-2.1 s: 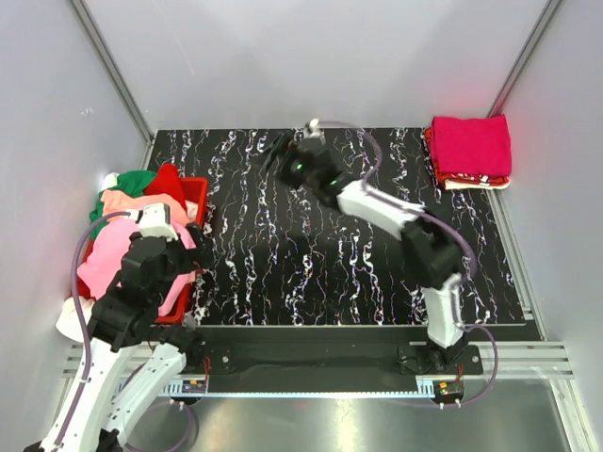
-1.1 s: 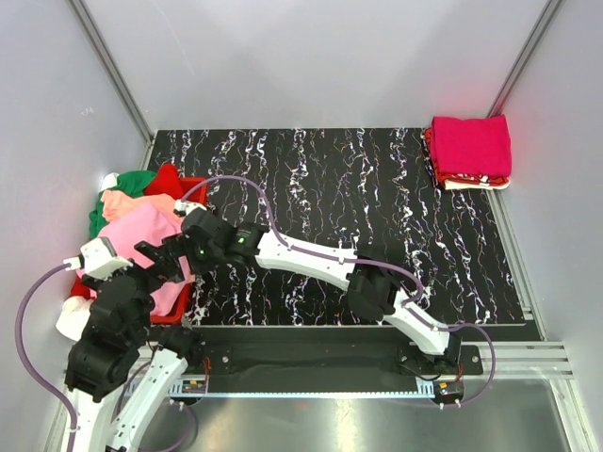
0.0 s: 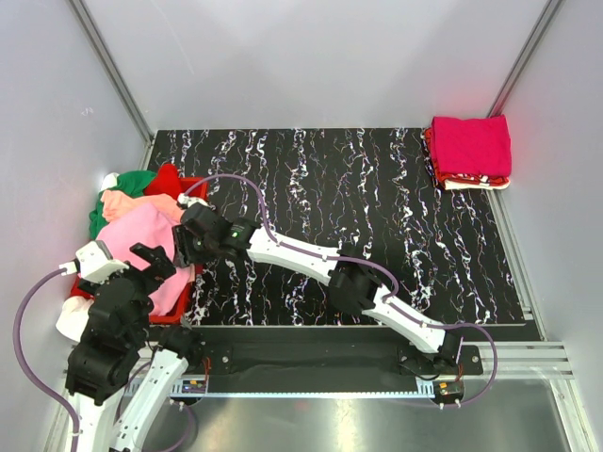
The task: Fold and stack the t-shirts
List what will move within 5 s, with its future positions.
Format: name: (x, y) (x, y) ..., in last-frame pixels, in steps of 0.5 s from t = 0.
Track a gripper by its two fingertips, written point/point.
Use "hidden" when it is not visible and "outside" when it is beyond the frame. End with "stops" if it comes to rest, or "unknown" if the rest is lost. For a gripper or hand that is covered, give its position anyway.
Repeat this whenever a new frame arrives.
light pink t-shirt: (138, 260) (138, 260) (138, 258) (185, 235) (376, 140) (433, 169) (437, 186) (437, 186) (437, 186) (437, 186) (428, 189)
robot's left gripper: (126, 267)/(159, 246) (125, 267)/(159, 246) (125, 267)/(159, 246) (125, 267)/(159, 246) (131, 264)/(165, 245) (158, 250)/(194, 239) stops
robot's right gripper: (176, 265)/(189, 261) (175, 263)/(187, 259) (175, 256)/(179, 255) (179, 239)/(179, 239) (336, 112)/(353, 120) (366, 209)/(397, 219) (442, 221)/(466, 241) (447, 230)/(461, 246) (449, 230)/(458, 241) (454, 232)/(456, 234) (414, 212)/(414, 212)

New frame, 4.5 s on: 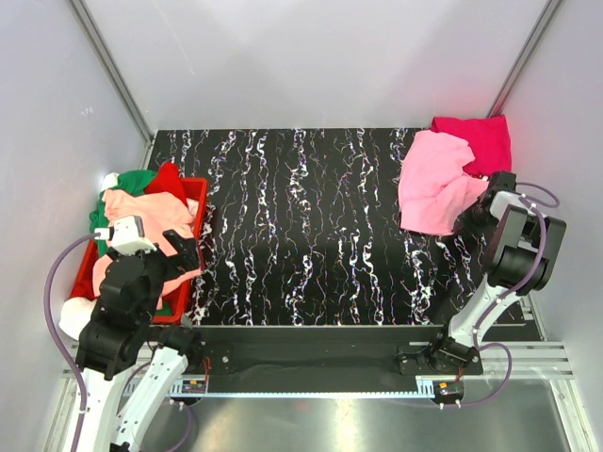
light pink t-shirt: (437, 186) (427, 189) (417, 193) (416, 193) (416, 193) (415, 194) (373, 216) (342, 237) stops
robot's left gripper: (157, 248)/(193, 238) (157, 248)/(193, 238) (171, 245)/(206, 237) (228, 222)/(261, 221) (195, 235)/(230, 234) (190, 243)/(226, 242) (188, 242)/(223, 240) (218, 219)/(251, 218) (338, 182)/(364, 192) (350, 204)/(357, 207) (340, 191)/(340, 191)
robot's right gripper: (455, 232)/(456, 233) (402, 205)/(402, 205) (357, 209)/(385, 222) (353, 212)/(381, 223) (329, 221)/(356, 226) (340, 232)/(340, 232) (292, 256)/(292, 256) (392, 300)/(392, 300) (400, 299)/(400, 299) (400, 299)/(400, 299) (402, 293)/(402, 293)

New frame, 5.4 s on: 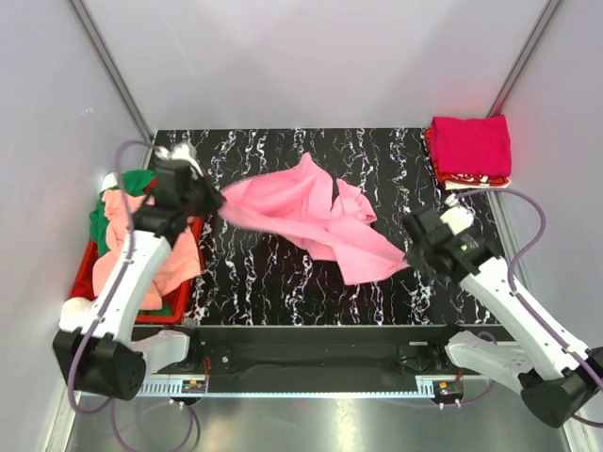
light pink t-shirt: (316, 220) (323, 234) (323, 237) (323, 237) (323, 237) (349, 209) (357, 252) (326, 244) (334, 224) stops
robot's left gripper: (225, 200)/(225, 200) (229, 275)/(247, 267) (259, 252)/(279, 252) (257, 261)/(273, 264) (256, 264)/(256, 264) (186, 161)/(186, 161) (162, 150)/(162, 150) (229, 147)/(244, 142) (211, 185)/(240, 175) (212, 235)/(241, 226) (230, 235)/(256, 225)
robot's right gripper: (414, 259)/(414, 259) (444, 251)/(444, 251) (442, 253)/(442, 253) (440, 254)/(440, 254) (439, 254)/(439, 254) (531, 169)/(531, 169) outside (398, 116)/(426, 125) (390, 145)/(420, 155) (390, 162)/(409, 172) (389, 162)/(405, 171)

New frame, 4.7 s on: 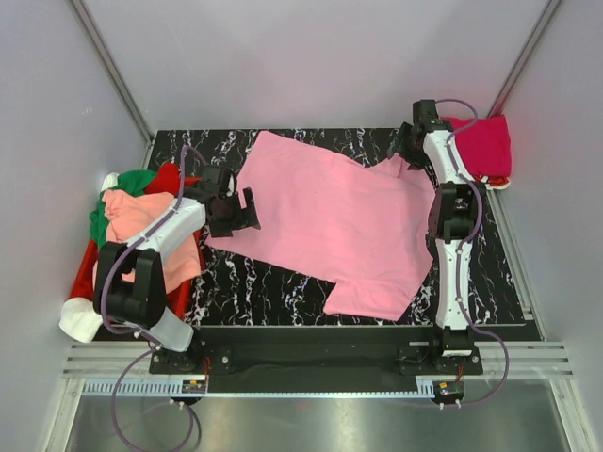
light pink t-shirt: (334, 220) (334, 220) (332, 218) (331, 214) (331, 210) (331, 210) (331, 210) (330, 206) stops
robot's left gripper: (232, 234)/(258, 226) (230, 233)/(256, 223) (231, 233)/(256, 223) (231, 234)/(256, 224) (231, 235)/(256, 225) (231, 219)/(256, 209) (236, 232)/(262, 224) (239, 244)/(265, 237) (237, 260)/(264, 253) (220, 236)/(250, 232) (212, 256)/(243, 254)
robot's right gripper: (390, 159)/(408, 168) (390, 167)/(402, 174) (394, 170)/(394, 170) (381, 138)/(381, 138) (356, 117)/(365, 134) (382, 94)/(399, 115) (381, 208)/(406, 224) (379, 215)/(406, 224) (383, 206)/(410, 214) (396, 263)/(424, 280) (386, 281)/(410, 302)

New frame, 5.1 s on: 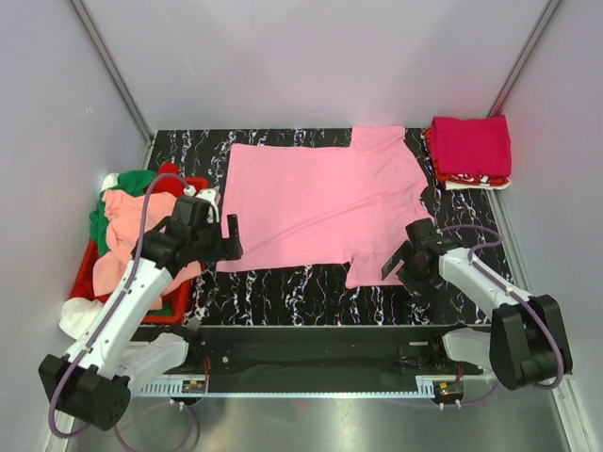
robot's right gripper: (384, 279)/(409, 300) (399, 277)/(399, 277) (380, 228)/(409, 243) (399, 274)/(421, 291) (401, 277)/(404, 279) (378, 224)/(378, 224) (379, 228)/(398, 227) (385, 215)/(398, 219) (383, 217)/(393, 222) (386, 223)/(397, 228) (391, 225)/(400, 229)

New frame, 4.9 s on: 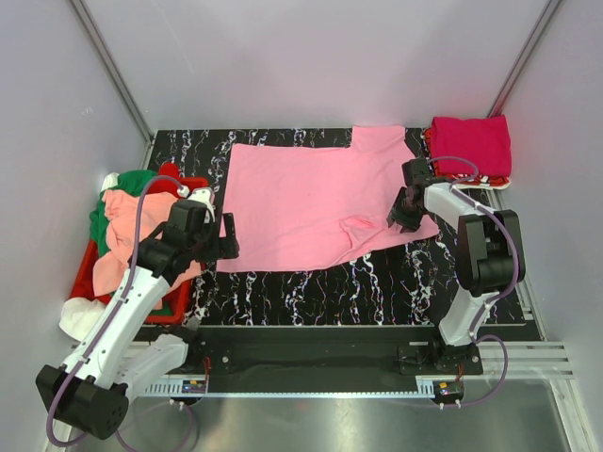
robot's left gripper: (205, 249)/(237, 246) (205, 249)/(237, 246) (205, 249)/(238, 247) (205, 249)/(238, 247) (205, 249)/(238, 247) (205, 249)/(238, 247) (205, 249)/(238, 247) (206, 251)/(238, 249) (210, 265)/(240, 255) (216, 278)/(244, 266) (214, 277)/(238, 266)
robot's right gripper: (391, 226)/(401, 230) (392, 227)/(396, 228) (392, 227)/(395, 228) (392, 218)/(395, 220) (394, 225)/(397, 226) (393, 225)/(398, 227) (395, 226)/(395, 226) (403, 225)/(403, 225) (425, 271)/(425, 271) (425, 284)/(425, 284) (421, 285)/(421, 285)

